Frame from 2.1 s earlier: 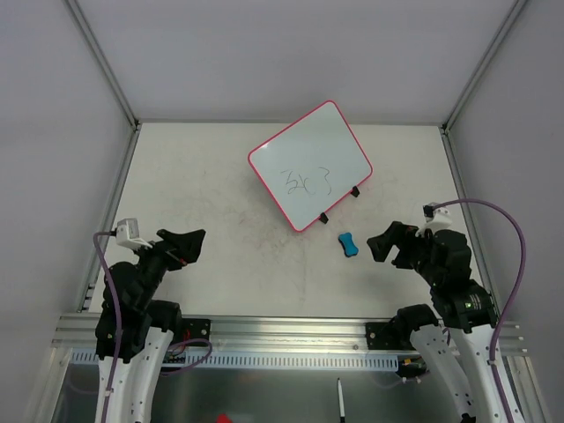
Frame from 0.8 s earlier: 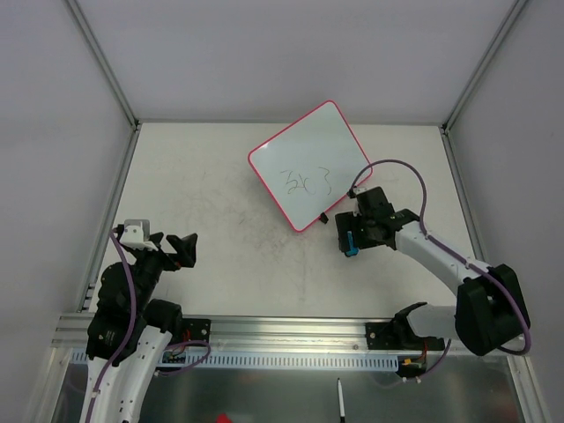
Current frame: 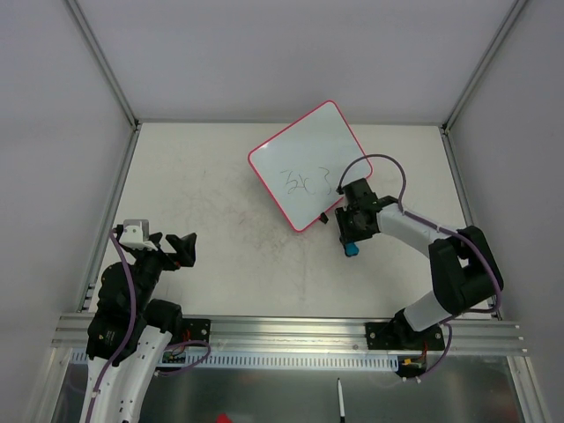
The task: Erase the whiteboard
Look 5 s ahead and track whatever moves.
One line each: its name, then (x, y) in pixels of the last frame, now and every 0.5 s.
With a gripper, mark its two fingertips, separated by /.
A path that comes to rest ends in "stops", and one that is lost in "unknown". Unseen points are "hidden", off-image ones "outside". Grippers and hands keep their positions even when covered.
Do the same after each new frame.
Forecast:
blue bone-shaped eraser: (348, 244) (343, 241) (344, 241) (344, 241) (344, 241) (344, 235) (338, 209) (332, 184) (328, 187) (328, 187) (340, 192)
right gripper: (342, 243)/(353, 241) (345, 234)/(351, 234) (344, 230)/(350, 230) (339, 235)/(351, 234) (336, 240)/(351, 238) (338, 236)/(349, 235) (334, 211)/(344, 211) (330, 185)/(339, 187) (324, 187)/(335, 189) (324, 187)/(335, 190) (336, 191)/(345, 196)

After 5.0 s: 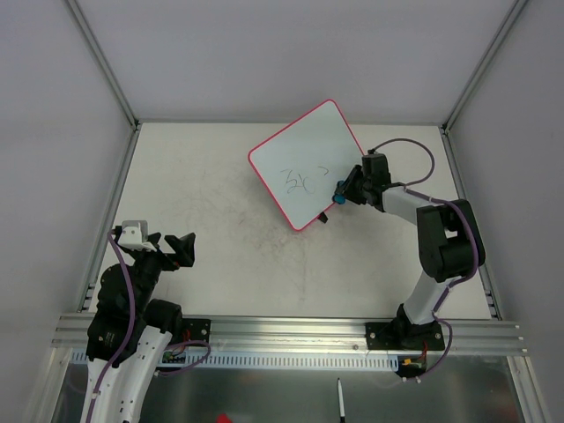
blue bone-shaped eraser: (340, 192) (332, 189) (307, 178) (326, 174) (331, 177) (296, 171) (290, 176) (332, 191) (313, 191) (289, 186) (295, 187)
right gripper: (336, 191)/(345, 196) (328, 188)/(337, 192) (303, 178)/(314, 182) (322, 174)/(332, 178) (328, 178)/(337, 182) (294, 174)/(303, 175) (286, 180)/(297, 179) (327, 193)/(337, 194) (309, 193)/(320, 194) (286, 189)/(296, 189) (291, 190)/(302, 191)

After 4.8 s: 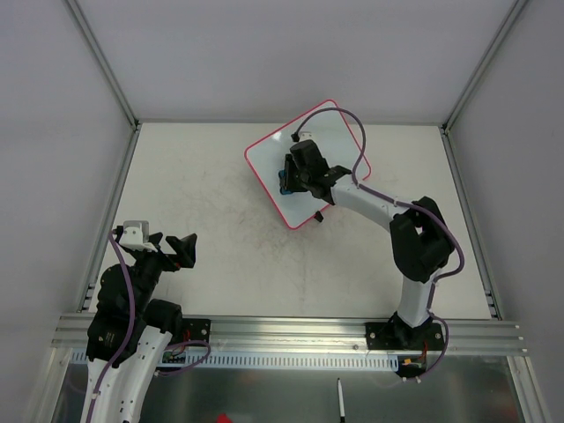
blue bone-shaped eraser: (285, 182) (309, 194) (310, 188) (299, 172) (287, 168) (278, 169) (275, 171) (275, 172) (292, 170) (293, 180) (289, 197)
left gripper: (196, 234)/(194, 266) (207, 237)/(200, 267) (236, 205)/(222, 227) (251, 163)/(237, 182) (255, 145)/(241, 163) (257, 144)/(242, 161) (258, 152)/(246, 163) stops
right gripper: (282, 186)/(293, 186) (304, 196)/(315, 198) (306, 192)/(316, 192) (297, 176)/(306, 177) (285, 172)/(294, 172) (277, 174)/(286, 173) (273, 176)/(283, 174) (273, 176)/(283, 175) (289, 173)/(299, 174) (290, 183)/(299, 185) (286, 201)/(295, 201)

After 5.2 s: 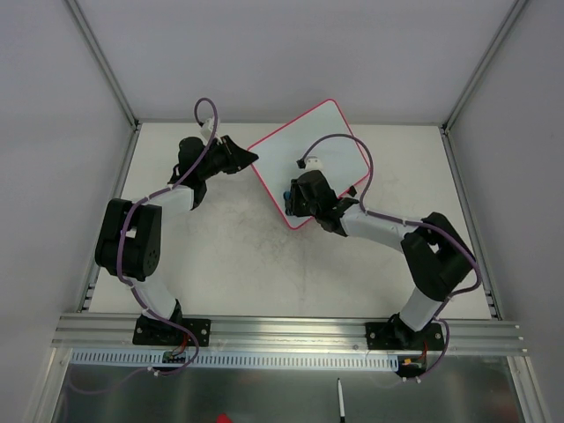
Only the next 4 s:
blue bone-shaped eraser: (290, 203) (324, 222) (342, 241) (341, 245) stops
left gripper: (259, 156)/(250, 164) (259, 156)/(250, 164) (260, 157)/(249, 166) (264, 160)/(247, 172) (264, 159)/(247, 173) (255, 170)/(239, 186) (242, 185)/(228, 204) (235, 207)/(221, 229) (233, 217)/(219, 241)
right gripper: (286, 207)/(296, 207) (320, 226)/(330, 226) (334, 244)/(348, 244) (327, 249)/(348, 247) (328, 244)/(346, 244) (334, 243)/(352, 243) (343, 240)/(360, 240) (347, 237)/(365, 238) (347, 238)/(366, 239)

